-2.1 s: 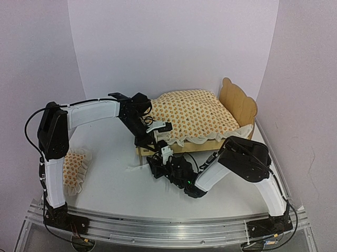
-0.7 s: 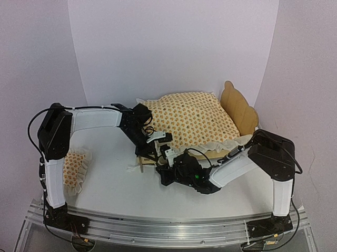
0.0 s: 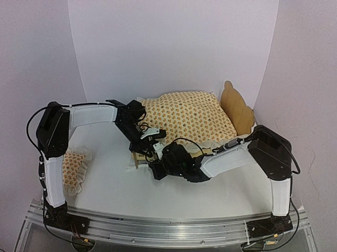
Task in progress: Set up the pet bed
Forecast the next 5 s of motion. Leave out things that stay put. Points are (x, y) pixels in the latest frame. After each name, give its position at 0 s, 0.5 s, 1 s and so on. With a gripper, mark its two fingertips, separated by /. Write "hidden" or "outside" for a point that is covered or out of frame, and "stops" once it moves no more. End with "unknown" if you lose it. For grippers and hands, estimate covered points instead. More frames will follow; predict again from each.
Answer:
wooden pet bed frame: (199, 128) (191, 127) (187, 126) (184, 125) stops
large patterned cushion with white ruffle and ties: (187, 121) (181, 120) (179, 119) stops
robot's left gripper: (151, 153)/(151, 155) (141, 151)/(141, 153) (136, 135)/(137, 149) (124, 133)/(123, 145) (121, 159)/(119, 174) (129, 165)/(128, 172) (117, 166)/(117, 166) (129, 153)/(129, 161) (141, 163)/(141, 169) (139, 164)/(139, 169) (138, 154)/(138, 154)
robot's right gripper: (149, 166)/(149, 166) (139, 164)/(140, 163) (127, 189)/(127, 188) (121, 179)/(121, 179) (143, 196)/(144, 196) (149, 193)/(149, 193) (153, 190)/(154, 190) (153, 185)/(153, 185) (159, 182)/(159, 182) (159, 182)/(159, 182) (148, 175)/(149, 175)

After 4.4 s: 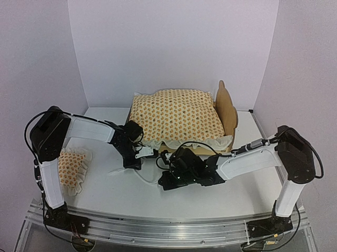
robot's left gripper: (139, 163)/(139, 169) (138, 157)/(138, 157) (133, 144)/(133, 144) (136, 139)/(136, 139) (123, 159)/(123, 159) (121, 154)/(124, 161) (119, 142)/(117, 151) (120, 147)/(117, 156) (120, 149)/(120, 150) (118, 162)/(119, 162) (117, 162)/(118, 163)
robot's right gripper: (159, 182)/(159, 182) (151, 176)/(151, 176) (136, 156)/(136, 156) (137, 177)/(137, 177) (137, 152)/(138, 152) (135, 151)/(136, 151) (116, 149)/(117, 149) (113, 147)/(113, 147) (115, 145)/(118, 144) (130, 159)/(134, 159) (124, 156)/(130, 156)

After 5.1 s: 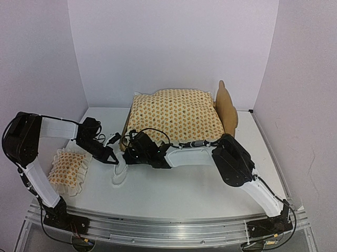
robot's left gripper: (117, 162)/(118, 163) (118, 162)/(118, 162) (122, 156)/(122, 156) (131, 152)/(131, 152) (134, 157)/(134, 158) (137, 158)/(137, 158) stops
robot's right gripper: (124, 156)/(130, 155) (125, 156)/(127, 156) (123, 156)/(123, 156) (117, 146)/(122, 146) (129, 151)/(139, 152) (144, 151)/(151, 153) (139, 156)/(146, 159) (138, 154)/(141, 155) (141, 153)/(145, 155) (142, 148)/(145, 151) (142, 149)/(142, 149)

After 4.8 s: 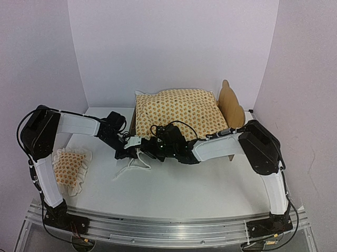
robot's left gripper: (137, 157)/(137, 158) (131, 159)/(129, 170) (118, 169)/(117, 180) (120, 172)/(120, 172) (101, 158)/(101, 158) (93, 163)/(93, 163) (90, 168)/(90, 168) (103, 143)/(104, 152) (118, 120)/(121, 129) (138, 123)/(139, 138) (143, 134)/(143, 136)
robot's right gripper: (142, 149)/(142, 149) (146, 157)/(147, 157) (146, 157)/(146, 157) (147, 155)/(147, 155) (150, 134)/(150, 134) (162, 87)/(162, 87) (159, 87)/(160, 87) (97, 154)/(97, 153) (97, 174)/(109, 164) (180, 103)/(199, 104) (209, 129)/(227, 128)

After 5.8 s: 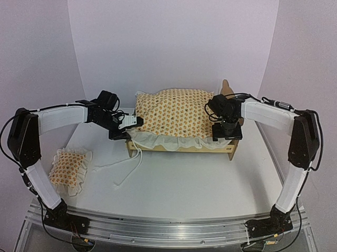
large patterned cushion with white ruffle and ties: (180, 120) (178, 120) (176, 119) (175, 118) (174, 116) (173, 115) stops
robot's left gripper: (130, 129)/(130, 138) (152, 105)/(150, 125) (200, 129)/(205, 148) (203, 125)/(204, 127) (191, 116)/(191, 116) (186, 109)/(186, 110) (185, 109)/(185, 109) stops
robot's right gripper: (217, 140)/(233, 139) (218, 126)/(219, 126) (210, 117)/(210, 117) (210, 104)/(210, 104) (209, 106)/(220, 107) (212, 134)/(216, 134) (210, 136)/(216, 135) (214, 127)/(214, 127) (219, 101)/(219, 101) (226, 98)/(227, 98) (232, 106)/(232, 106)

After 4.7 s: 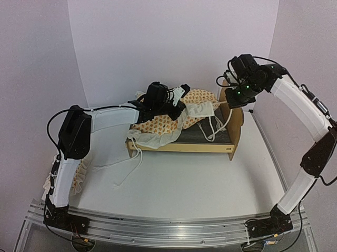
robot's right gripper: (230, 104)/(230, 104) (232, 101)/(232, 101) (224, 109)/(224, 109) (220, 110)/(220, 110) (212, 126)/(213, 126) (204, 133)/(212, 131) (211, 141)/(214, 140) (212, 146)/(212, 146) (208, 154)/(211, 154) (205, 141)/(211, 141) (210, 128)/(216, 129)

